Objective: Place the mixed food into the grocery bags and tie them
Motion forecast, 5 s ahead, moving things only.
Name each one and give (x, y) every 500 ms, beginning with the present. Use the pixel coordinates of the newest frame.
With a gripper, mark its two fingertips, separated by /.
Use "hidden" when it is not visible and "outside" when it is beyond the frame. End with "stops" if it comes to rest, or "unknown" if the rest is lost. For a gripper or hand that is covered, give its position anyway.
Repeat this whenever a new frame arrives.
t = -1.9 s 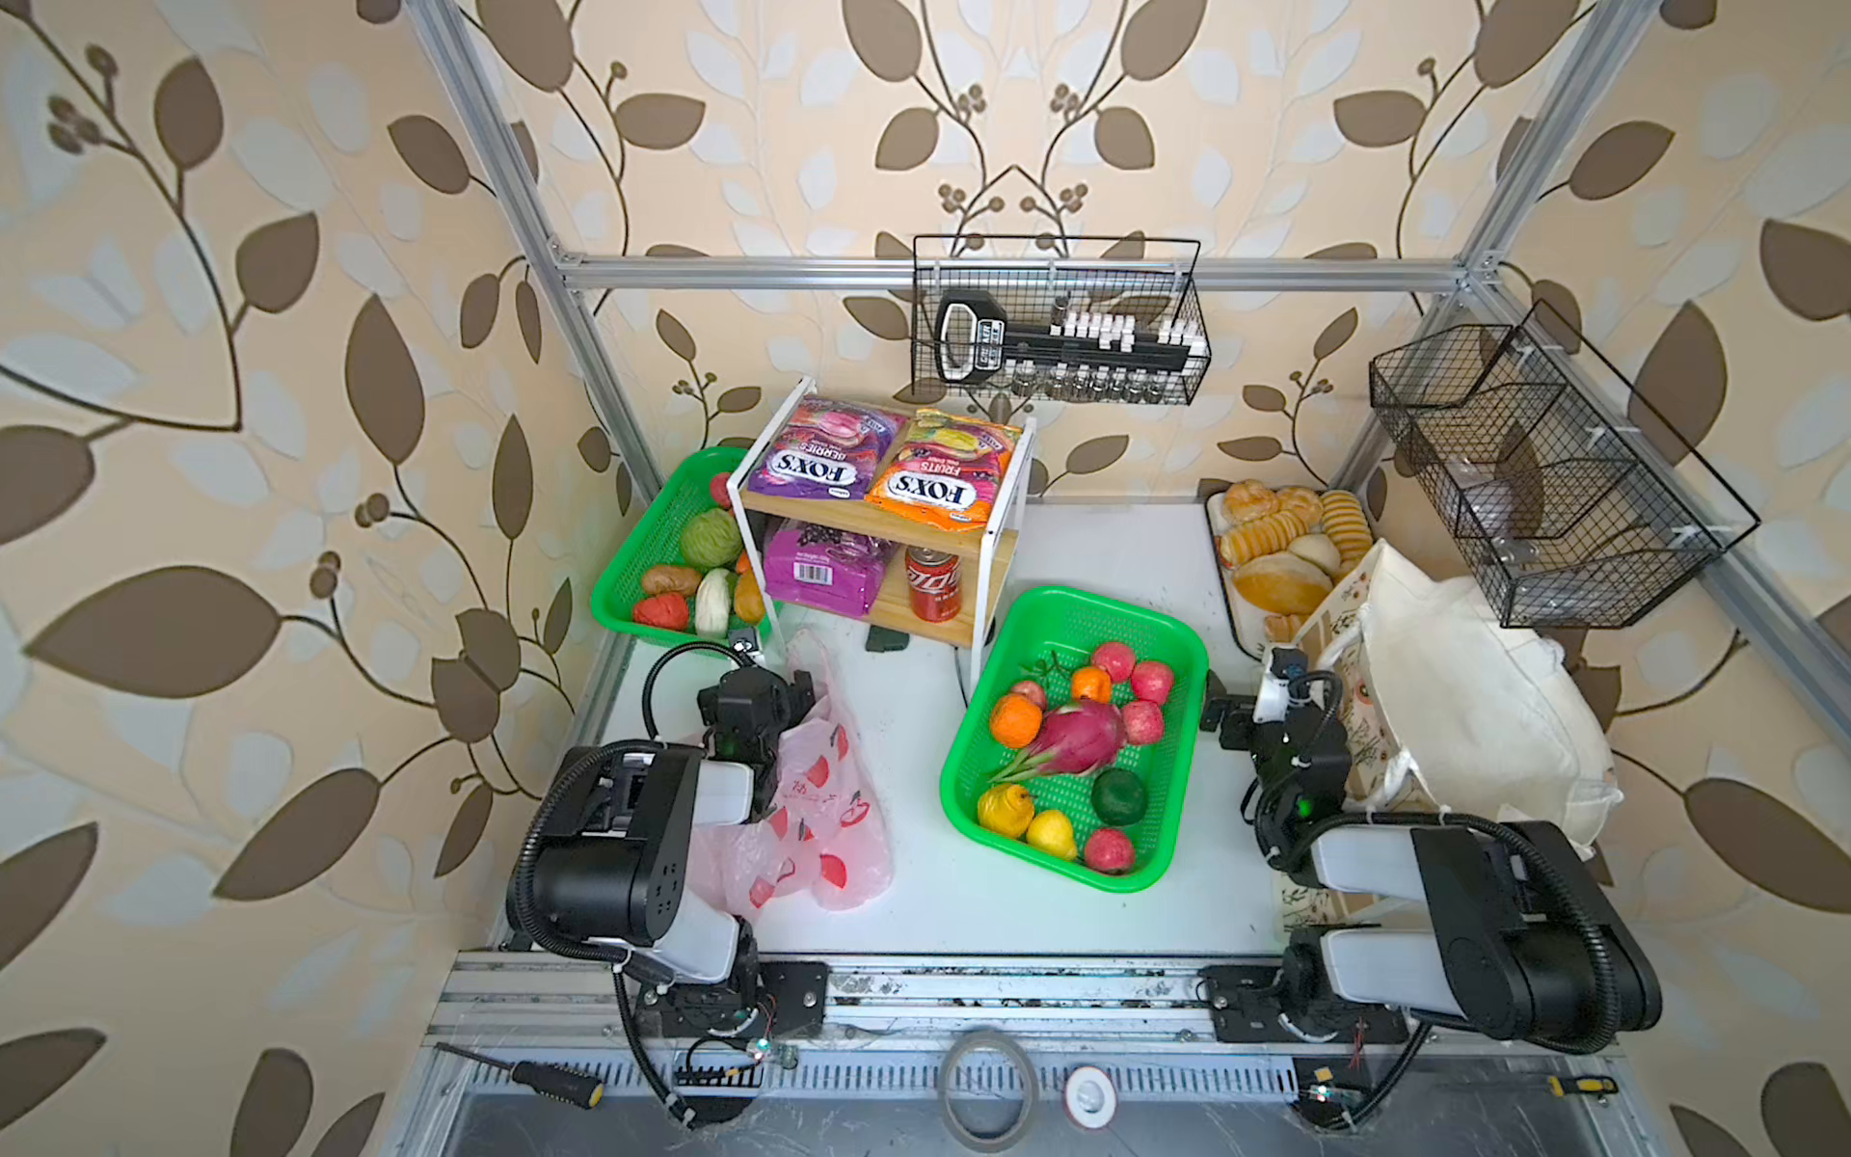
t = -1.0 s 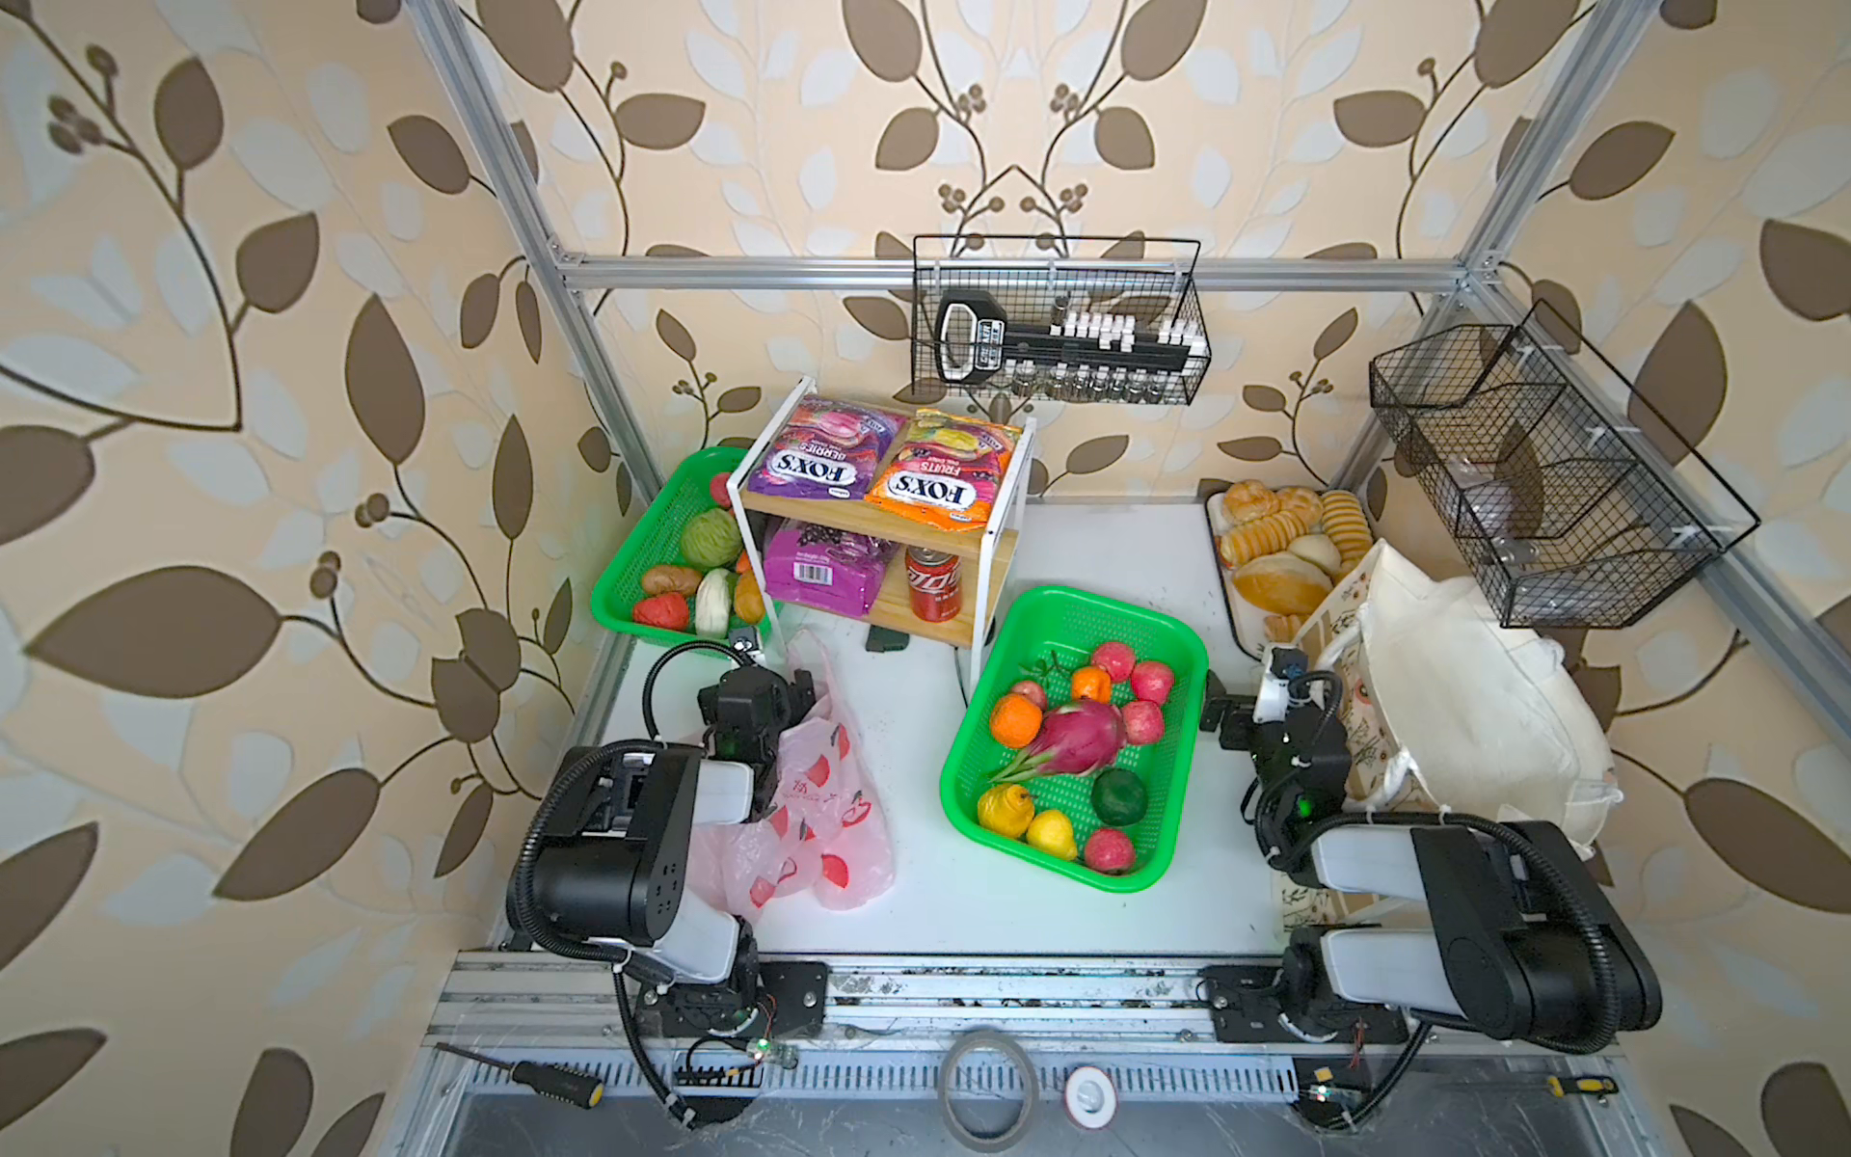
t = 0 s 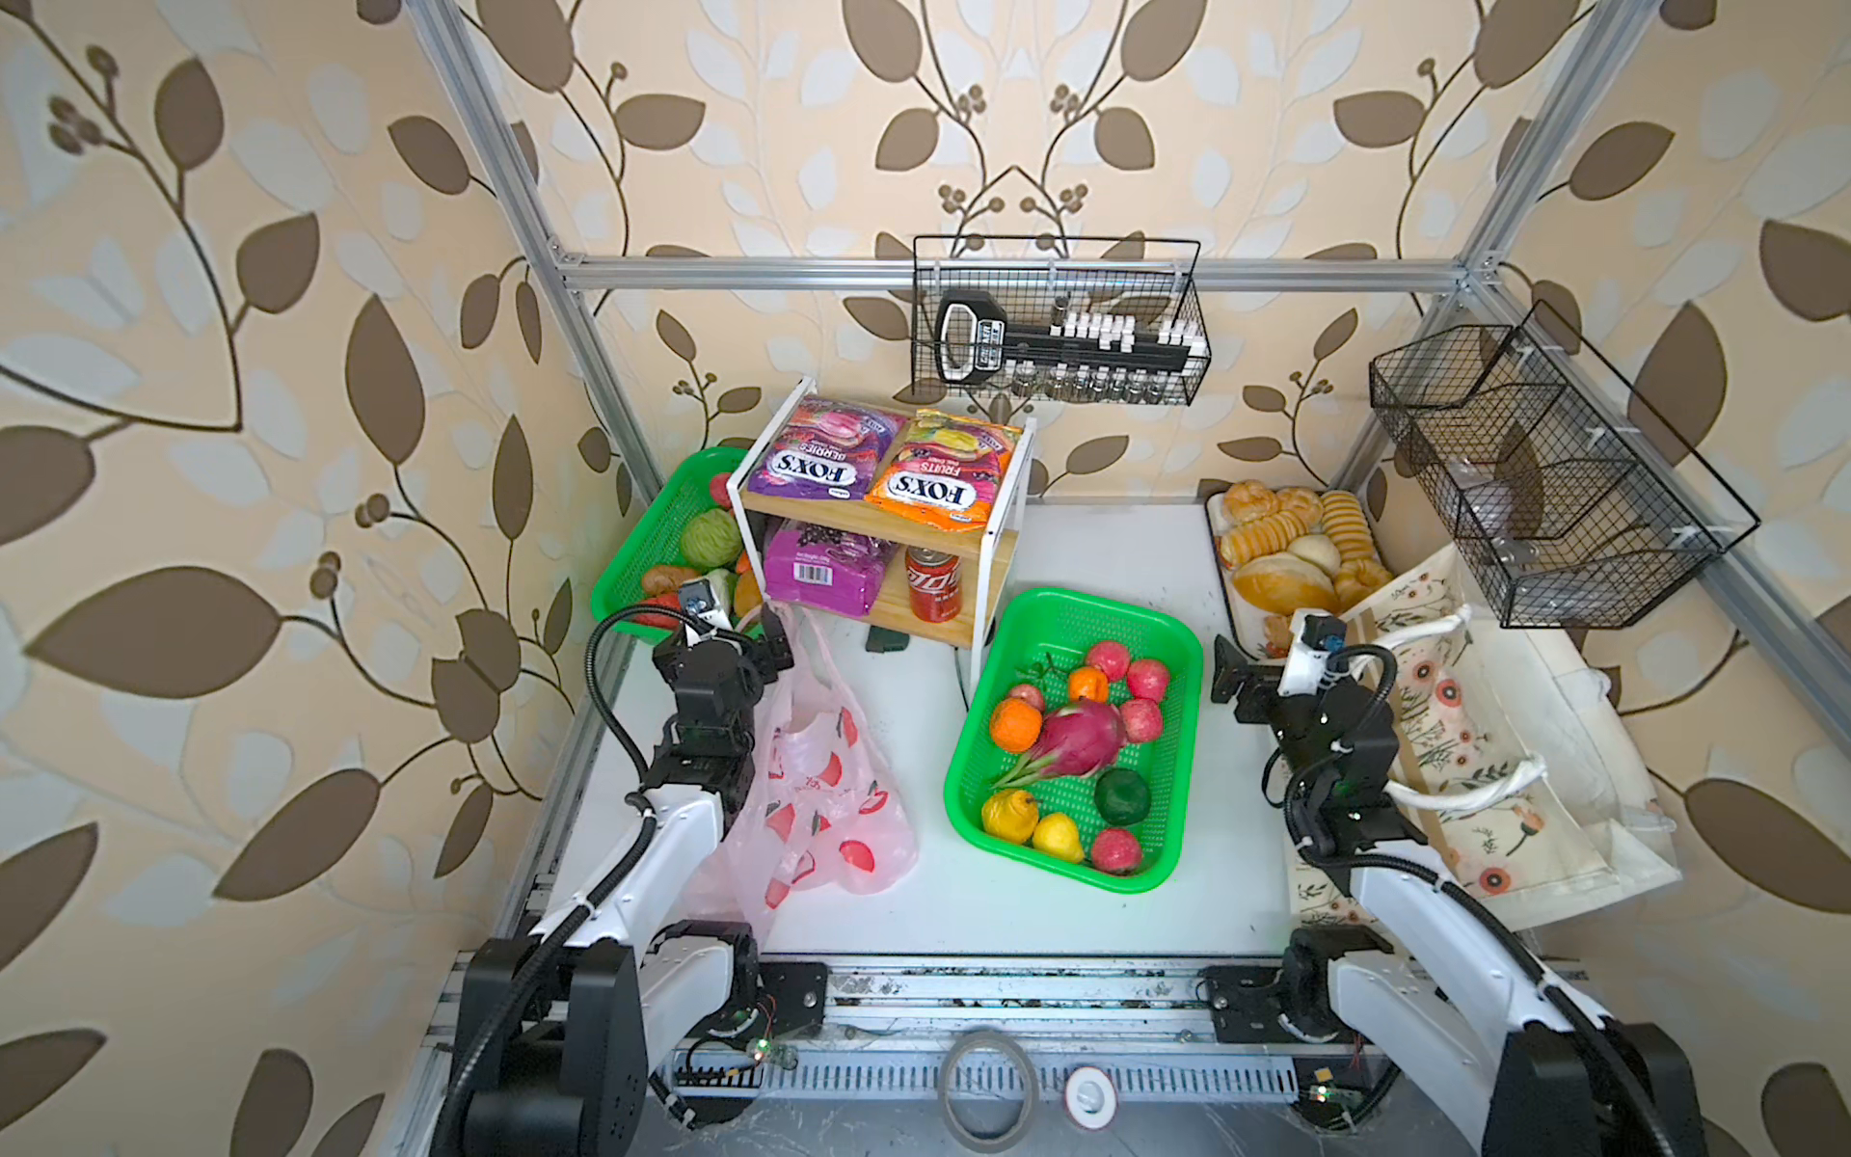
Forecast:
green fruit basket: (1073, 735) (1073, 735) (1073, 735) (1076, 723) (1089, 664) (1103, 605) (1114, 558) stops
pink plastic bag: (798, 798) (792, 793) (790, 793) (790, 793) (790, 793) (790, 793) (790, 793) (790, 793) (790, 793) (787, 793) (759, 795)
red soda can: (934, 581) (934, 581) (934, 581) (934, 581) (934, 581) (934, 581) (934, 581) (938, 575) (944, 566) (950, 550) (952, 547)
robot's left gripper: (687, 629)/(763, 610) (635, 603)/(722, 574) (748, 656)/(816, 636) (814, 751)/(868, 724) (811, 765)/(867, 732) (811, 764)/(867, 729) (802, 760)/(861, 725) (791, 762)/(851, 726) (787, 766)/(848, 730) (790, 796)/(845, 750) (752, 821)/(804, 762)
robot's right gripper: (1220, 640)/(1296, 642) (1180, 634)/(1233, 628) (1076, 785)/(1112, 750) (995, 960)/(1035, 900) (1007, 851)/(1066, 819) (1042, 729)/(1105, 722) (1035, 662)/(1094, 657) (958, 652)/(1018, 641) (971, 610)/(1028, 605) (983, 584)/(1036, 580) (1063, 579)/(1124, 568)

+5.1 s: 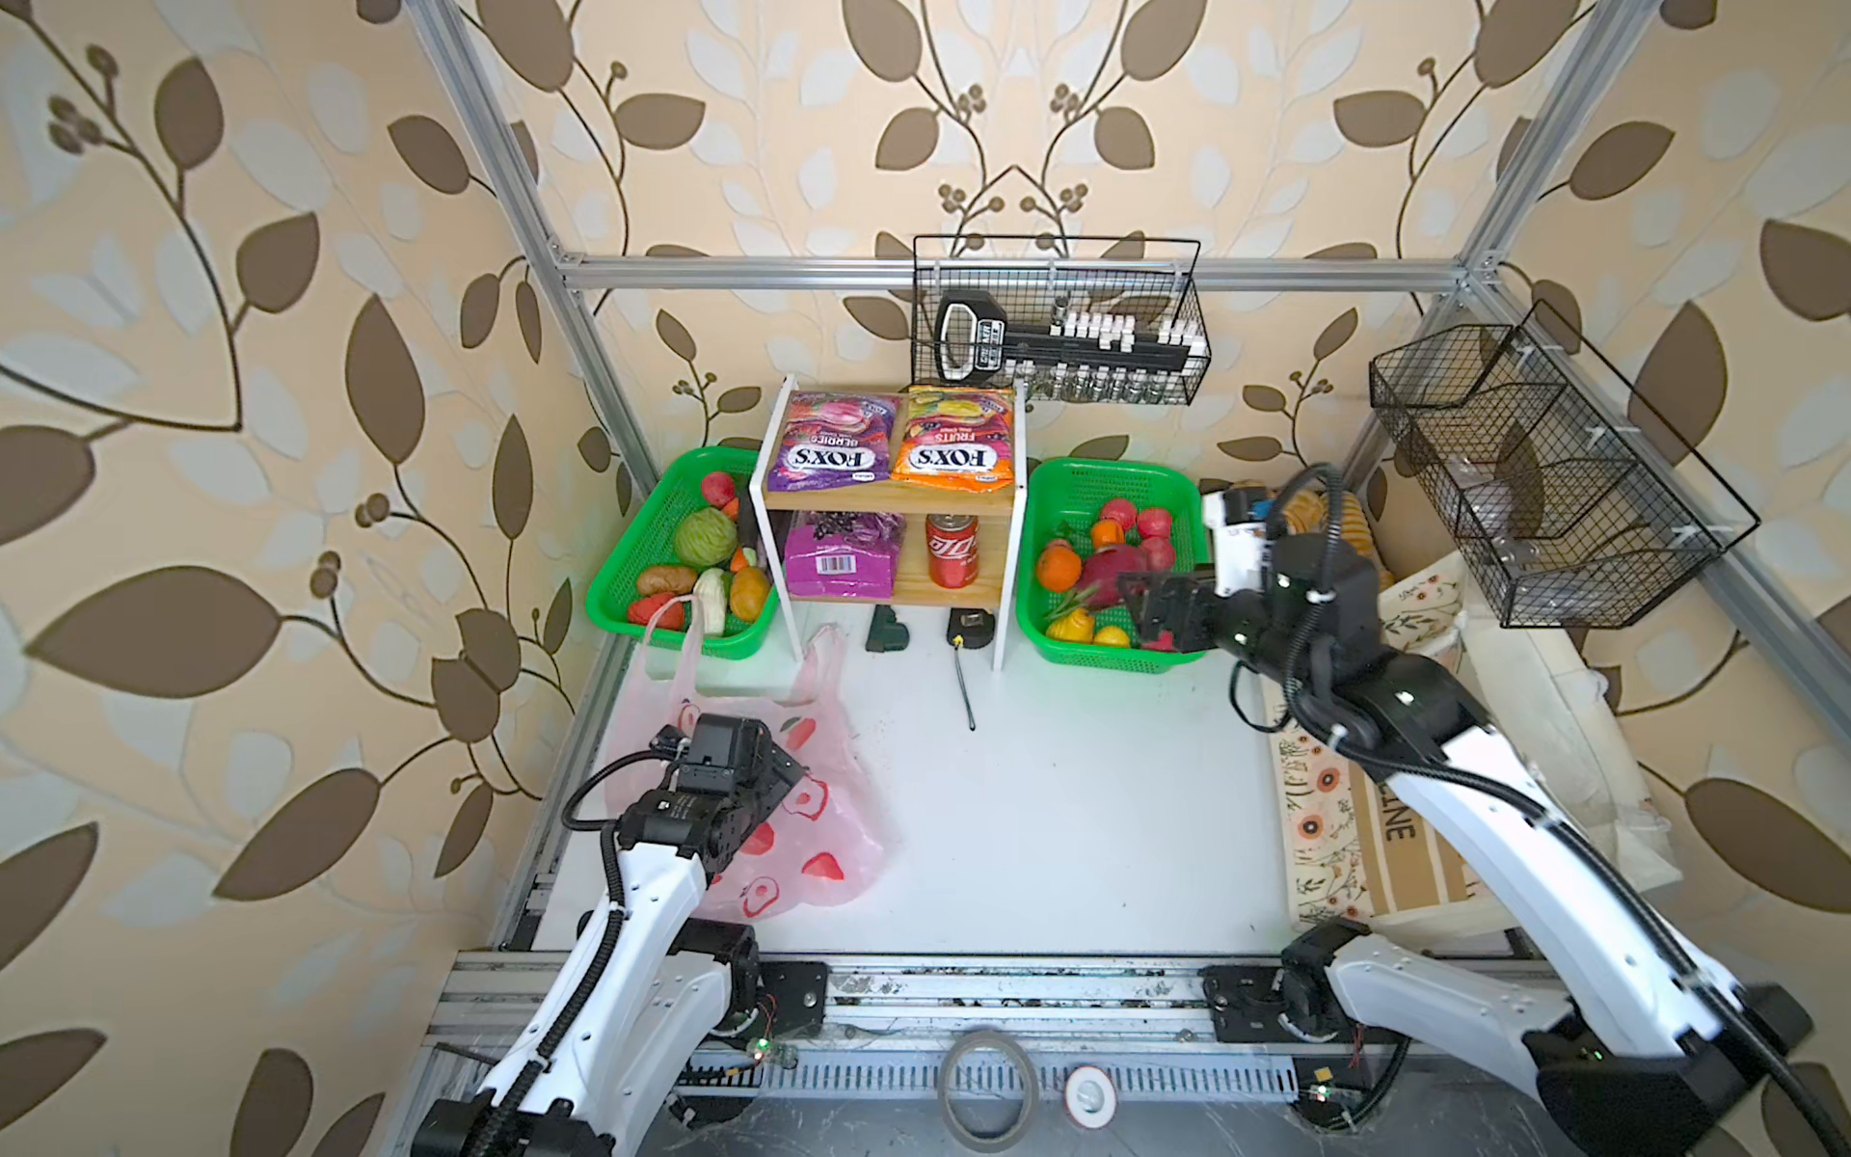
cream floral tote bag: (1455, 761) (1455, 761) (1448, 763) (1408, 759) (1309, 754) (1273, 767) (1214, 769) (1191, 764) (1184, 761) (1173, 756) (1164, 757)
robot's left gripper: (728, 827)/(781, 765) (680, 779)/(736, 713) (686, 767)/(748, 707) (689, 755)/(752, 696) (708, 740)/(770, 684) (782, 708)/(833, 670) (834, 698)/(878, 668) (904, 705)/(951, 681) (1001, 710)/(1063, 704) (1067, 675)/(1069, 676) (1045, 662)/(1047, 662)
robot's right gripper: (1115, 578)/(1187, 571) (1423, 618)/(1530, 670) (1464, 678)/(1559, 733) (1355, 697)/(1357, 698) (1192, 718)/(1195, 718) (1151, 713)/(1153, 713) (1104, 688)/(1115, 688) (1165, 621)/(1219, 626) (1269, 687)/(1316, 711) (1284, 684)/(1286, 685) (1288, 686)/(1290, 687)

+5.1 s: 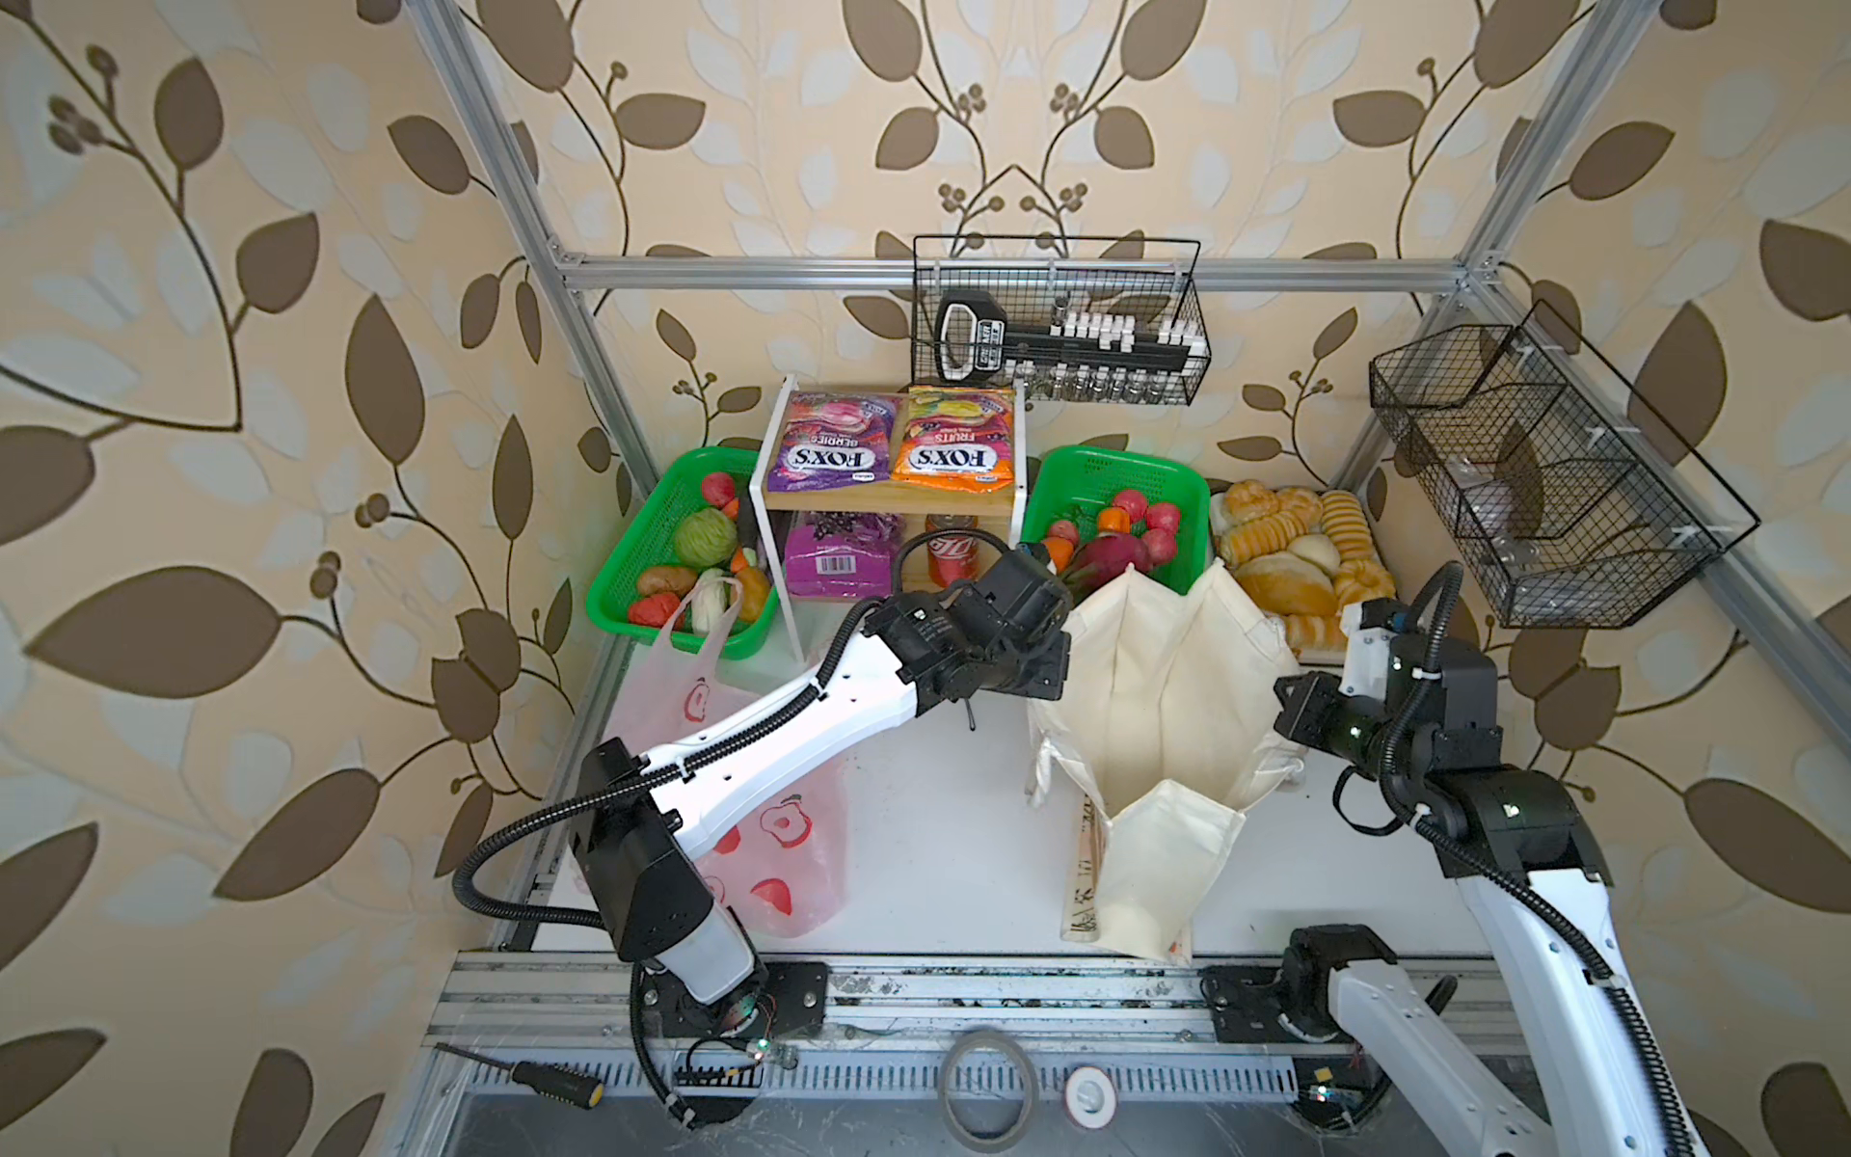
red soda can: (952, 547) (952, 547) (952, 547) (952, 547) (952, 547) (952, 547) (950, 549) (946, 554) (930, 578) (991, 623) (1023, 665)
robot's left gripper: (1045, 661)/(1047, 662) (1024, 654)/(1054, 659) (954, 607)/(1006, 615) (895, 614)/(947, 629) (924, 563)/(978, 584) (928, 561)/(985, 577) (926, 548)/(987, 561) (936, 549)/(977, 558) (915, 582)/(959, 595) (955, 592)/(994, 630) (1011, 667)/(1036, 720)
robot's right gripper: (1279, 684)/(1281, 685) (1251, 661)/(1282, 669) (1267, 627)/(1310, 630) (1216, 639)/(1243, 626) (1196, 634)/(1228, 621) (1196, 637)/(1231, 624) (1192, 640)/(1227, 627) (1184, 644)/(1218, 630) (1161, 649)/(1195, 637) (1094, 661)/(1134, 627) (1047, 672)/(1097, 621)

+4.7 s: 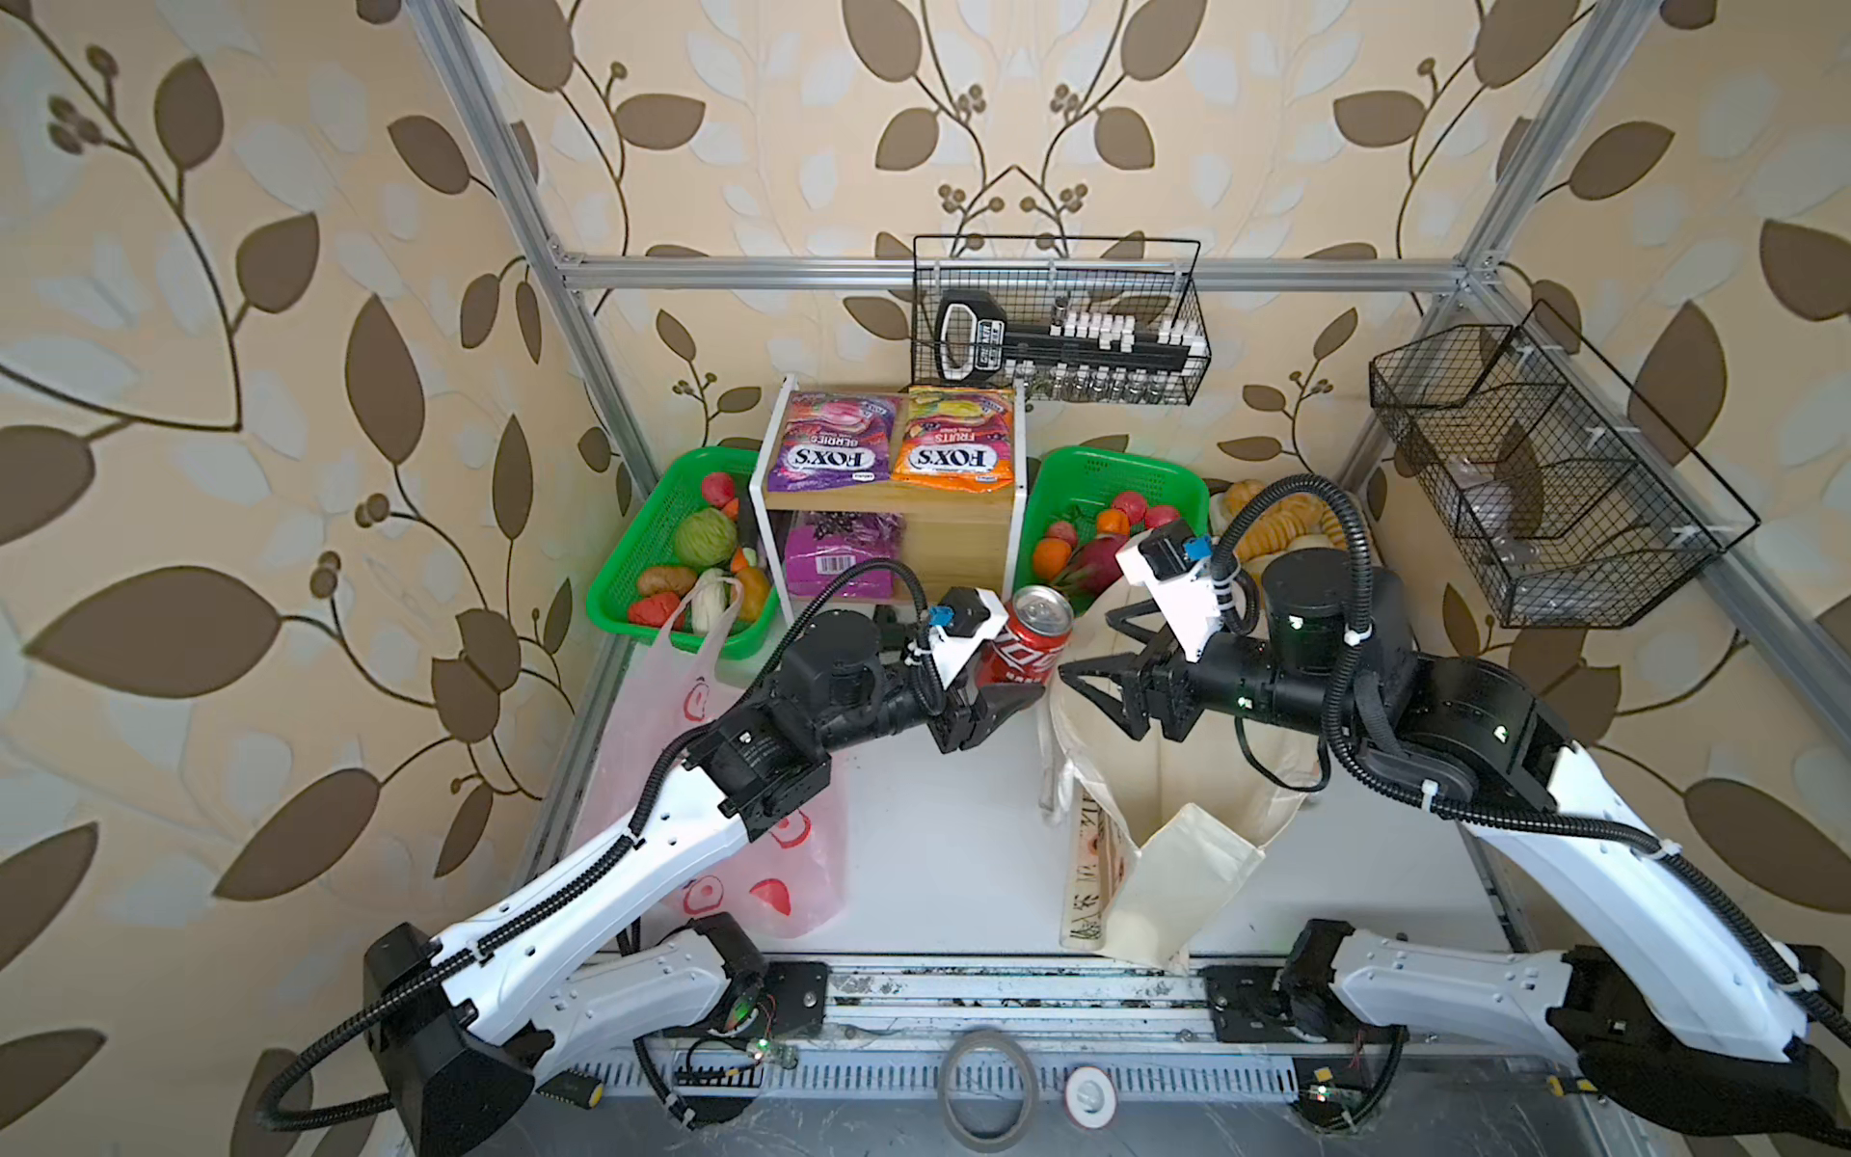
red soda can: (1024, 642) (1022, 680) (1022, 705) (1024, 712) (1026, 714) (1030, 714) (1126, 683) (1175, 690) (1151, 735) (1139, 747) (1127, 731)
robot's left gripper: (1004, 632)/(1035, 680) (1016, 675)/(1039, 729) (1018, 678)/(1039, 734) (1024, 684)/(1044, 741) (1023, 683)/(1044, 739) (1022, 681)/(1043, 738) (1016, 649)/(1054, 706) (1039, 649)/(1087, 681) (1070, 686)/(1108, 701) (1077, 687)/(1078, 688) (1071, 687)/(1073, 688)
robot's right gripper: (1064, 669)/(1108, 622) (1028, 674)/(1076, 626) (1021, 694)/(1059, 654) (1020, 700)/(1057, 660) (1021, 703)/(1055, 665) (1023, 704)/(1054, 669) (1113, 673)/(1156, 643) (1186, 649)/(1239, 632) (1134, 718)/(1182, 702) (1113, 733)/(1158, 721) (1110, 705)/(1155, 699)

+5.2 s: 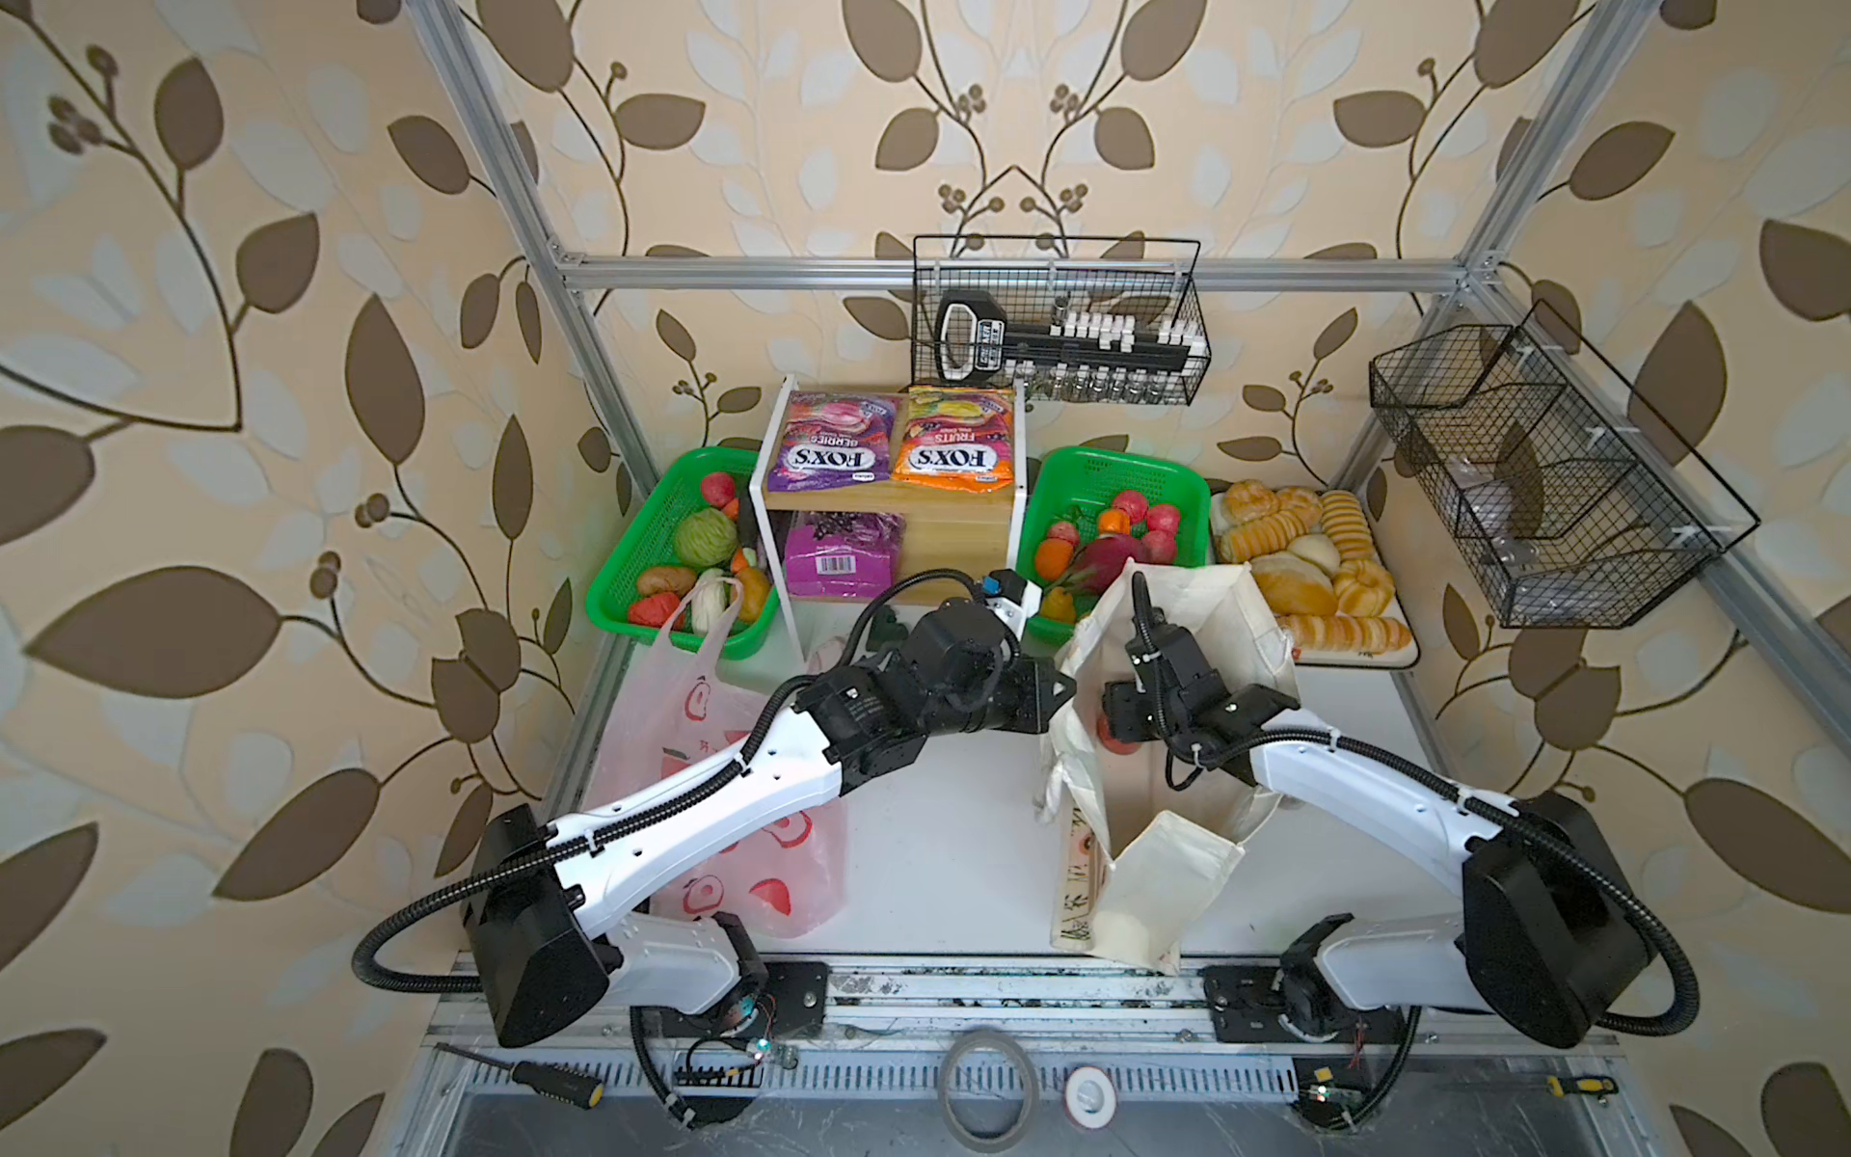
robot's left gripper: (1072, 686)/(1073, 686) (1071, 686)/(1073, 686) (1072, 686)/(1073, 686) (1072, 686)/(1074, 686) (1061, 683)/(1085, 684) (961, 640)/(1016, 648) (730, 689)/(802, 665) (717, 710)/(793, 685) (725, 706)/(803, 684) stops
robot's right gripper: (1109, 701)/(1154, 697) (1106, 693)/(1150, 690) (1106, 699)/(1149, 695) (1099, 674)/(1155, 667) (1126, 622)/(1173, 619) (1089, 624)/(1115, 625) (906, 635)/(945, 632) (855, 587)/(904, 593) (848, 579)/(900, 586) (838, 576)/(880, 578) (883, 579)/(885, 579)

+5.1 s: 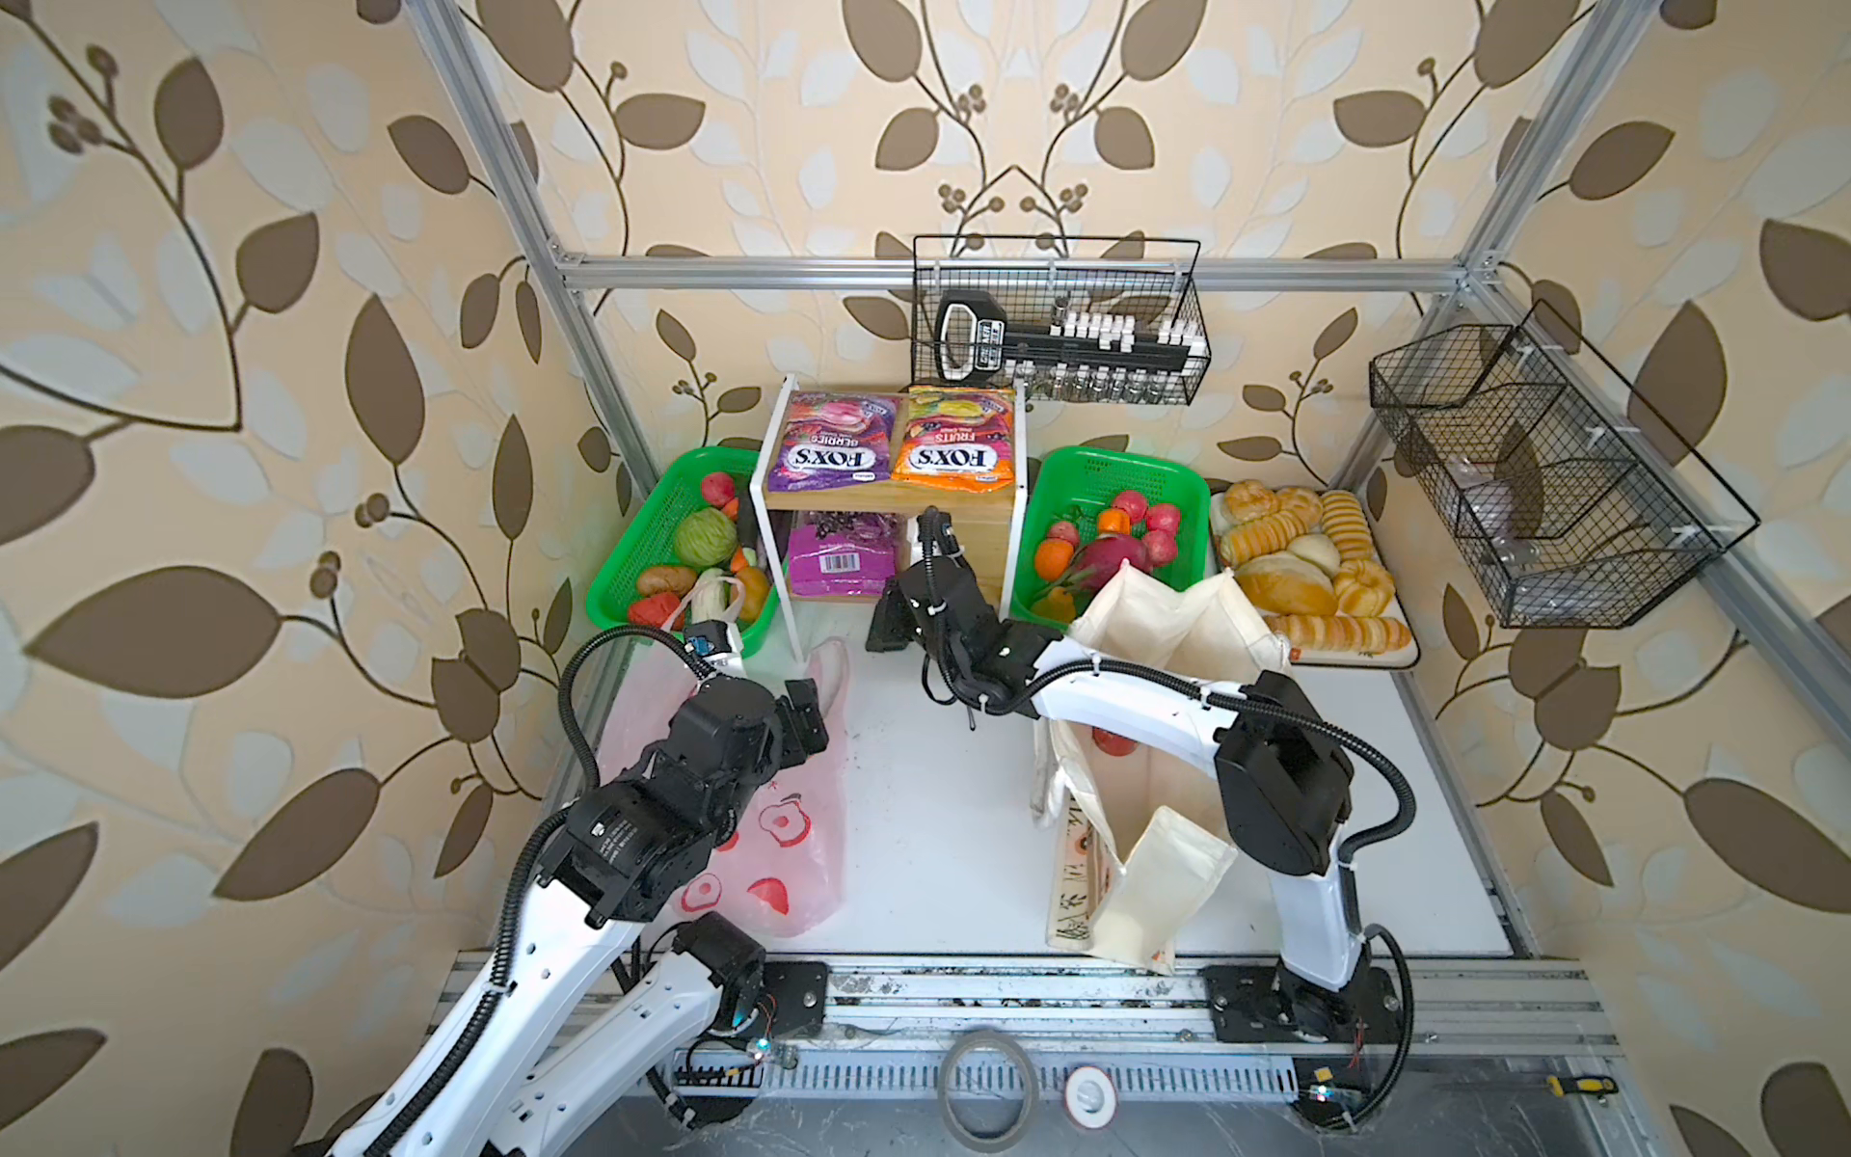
magenta grape candy pouch: (842, 550) (841, 550) (838, 549) (846, 549) (871, 562) (876, 567) (875, 572) (867, 579) (848, 589) (825, 603) (819, 622)
robot's left gripper: (735, 705)/(813, 687) (738, 706)/(815, 688) (739, 706)/(816, 688) (742, 707)/(820, 689) (738, 663)/(801, 619) (784, 614)/(809, 557) (814, 621)/(832, 564) (826, 618)/(839, 564) (811, 589)/(813, 583) (807, 599)/(809, 592) (786, 600)/(791, 595)
robot's right gripper: (890, 578)/(893, 578) (865, 576)/(914, 575) (855, 572)/(902, 567) (886, 570)/(888, 570) (909, 594)/(911, 593) (893, 609)/(894, 608) (884, 615)/(885, 615) (866, 628)/(867, 627) (835, 645)/(847, 633) (839, 605)/(870, 574) (1145, 508)/(1188, 500)

